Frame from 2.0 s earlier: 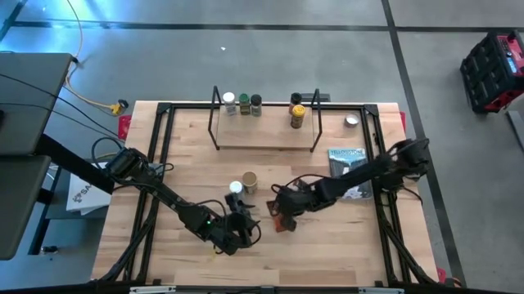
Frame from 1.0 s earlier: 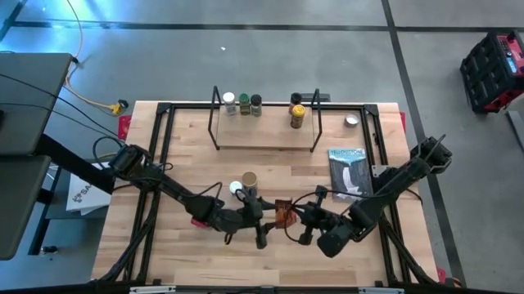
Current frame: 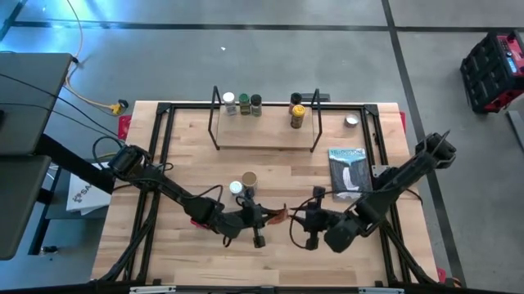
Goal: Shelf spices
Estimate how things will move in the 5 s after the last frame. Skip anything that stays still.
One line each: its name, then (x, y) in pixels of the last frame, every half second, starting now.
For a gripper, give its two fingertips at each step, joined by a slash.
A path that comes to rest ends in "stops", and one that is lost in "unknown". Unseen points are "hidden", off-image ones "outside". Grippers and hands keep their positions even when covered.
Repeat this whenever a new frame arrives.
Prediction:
orange spice packet: (278, 216) (274, 225) (275, 227) (276, 229) (276, 226) (277, 224) (278, 211) (287, 152) (280, 116) (274, 101) (276, 107)
robot's left gripper: (280, 212)/(280, 212) (278, 223)/(278, 224) (277, 227)/(277, 228) (278, 225)/(278, 226) (278, 223)/(278, 224) (278, 223)/(278, 224) (273, 222)/(274, 226) (253, 203)/(255, 213) (244, 202)/(247, 213) stops
robot's right gripper: (290, 215)/(290, 210) (292, 220)/(293, 207) (280, 236)/(278, 224) (287, 246)/(284, 232) (284, 225)/(283, 211) (277, 228)/(276, 217) (279, 216)/(279, 216) (284, 166)/(284, 166) (281, 108)/(281, 108) (277, 98)/(277, 98) (276, 105)/(276, 105)

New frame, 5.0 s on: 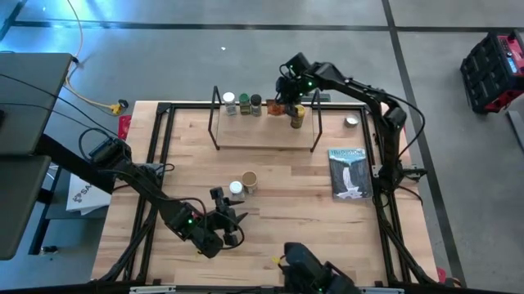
robot's left gripper: (245, 202)/(248, 212) (245, 201)/(248, 212) (245, 202)/(248, 212) (245, 202)/(248, 212) (245, 202)/(248, 212) (245, 202)/(248, 212) (246, 202)/(249, 213) (244, 202)/(249, 212) (223, 228)/(222, 240) (199, 219)/(198, 234) (200, 211)/(197, 229)
robot's right gripper: (276, 105)/(276, 105) (273, 101)/(273, 101) (275, 102)/(275, 102) (275, 101)/(275, 101) (276, 104)/(276, 102) (273, 106)/(274, 100) (273, 99)/(273, 90) (285, 108)/(285, 98) (294, 189)/(290, 178) (290, 201)/(288, 190) (290, 201)/(288, 190)

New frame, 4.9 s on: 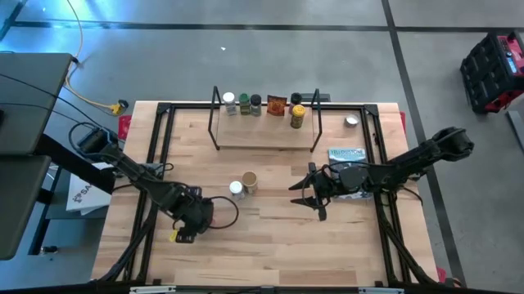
red-lidded spice tin: hidden hidden hidden hidden (237, 133) (235, 124) (234, 123) stops
robot's left gripper: (198, 211)/(196, 229) (207, 212)/(203, 229) (207, 214)/(204, 225) (225, 173)/(224, 185) (235, 124)/(236, 133) (235, 123)/(235, 132) (234, 120)/(234, 130) (231, 114)/(232, 126) (232, 110)/(233, 122) (230, 103)/(232, 117) (223, 149)/(227, 164)

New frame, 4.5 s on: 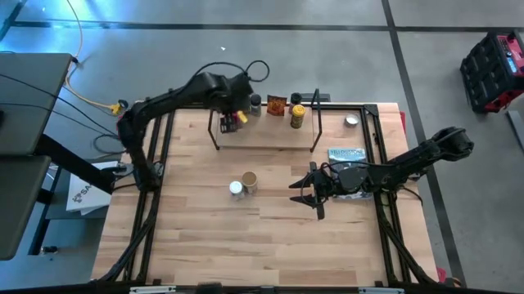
white-capped spice jar: (237, 190) (237, 190) (237, 190) (238, 191) (240, 191) (245, 198) (256, 215) (262, 219) (263, 219) hidden hidden
robot's left gripper: (230, 103)/(232, 117) (223, 149)/(227, 164) (228, 187)/(232, 201) (235, 184)/(240, 197) (238, 183)/(244, 195) (243, 192)/(245, 202) (260, 215)/(256, 227) (266, 213)/(263, 225) (253, 200)/(251, 215) (241, 193)/(242, 207) (239, 194)/(240, 208)
robot's right gripper: (290, 198)/(288, 188) (290, 198)/(288, 188) (290, 198)/(288, 188) (290, 198)/(288, 188) (290, 198)/(288, 188) (290, 198)/(288, 188) (291, 203)/(290, 192) (290, 214)/(287, 203) (272, 225)/(268, 212) (268, 230)/(257, 216) (268, 226)/(255, 215)

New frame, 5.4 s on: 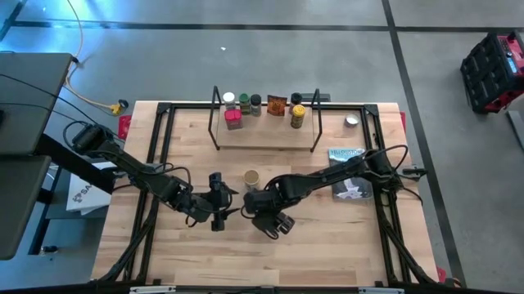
tan-lidded spice jar: (252, 180) hidden (252, 180) (252, 180) (252, 180) (252, 180) (252, 180) (252, 180) (252, 180) (258, 181) (265, 183)
robot's left gripper: (239, 193)/(240, 208) (231, 193)/(234, 207) (219, 188)/(224, 202) (219, 188)/(224, 202) (219, 189)/(224, 202) (219, 189)/(224, 202) (219, 190)/(224, 204) (221, 194)/(226, 207) (238, 189)/(241, 202) (254, 191)/(257, 203) (252, 188)/(256, 200)
robot's right gripper: (266, 224)/(257, 216) (256, 205)/(249, 194) (249, 116)/(251, 106) (248, 120)/(250, 112) (246, 120)/(249, 109) (245, 117)/(248, 105) (253, 127)/(255, 111) (276, 208)/(270, 191) (277, 211)/(280, 195) (277, 210)/(282, 195) (275, 214)/(279, 199)

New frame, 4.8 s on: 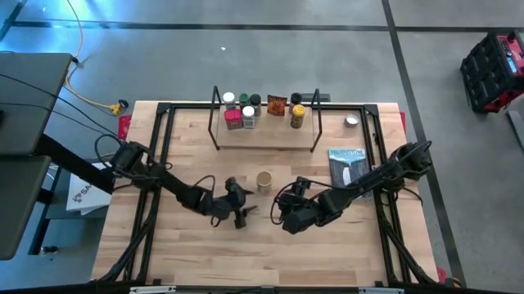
tan-lidded spice jar: (264, 182) (267, 184) (269, 184) (270, 182) (272, 182) (273, 184) (273, 184) (273, 184) (273, 184) (272, 179) (271, 158)
robot's left gripper: (255, 195)/(258, 207) (256, 181)/(259, 193) (261, 193)/(262, 206) (259, 184)/(262, 196) (264, 184)/(263, 197) (265, 194)/(264, 207) (256, 198)/(257, 211) stops
robot's right gripper: (279, 207)/(284, 192) (269, 195)/(276, 183) (274, 191)/(279, 179) (276, 194)/(281, 181) (274, 196)/(279, 183) (281, 193)/(286, 180) (276, 191)/(280, 177) (272, 192)/(275, 174) (268, 191)/(272, 172) (267, 189)/(270, 173) (267, 164)/(270, 152)

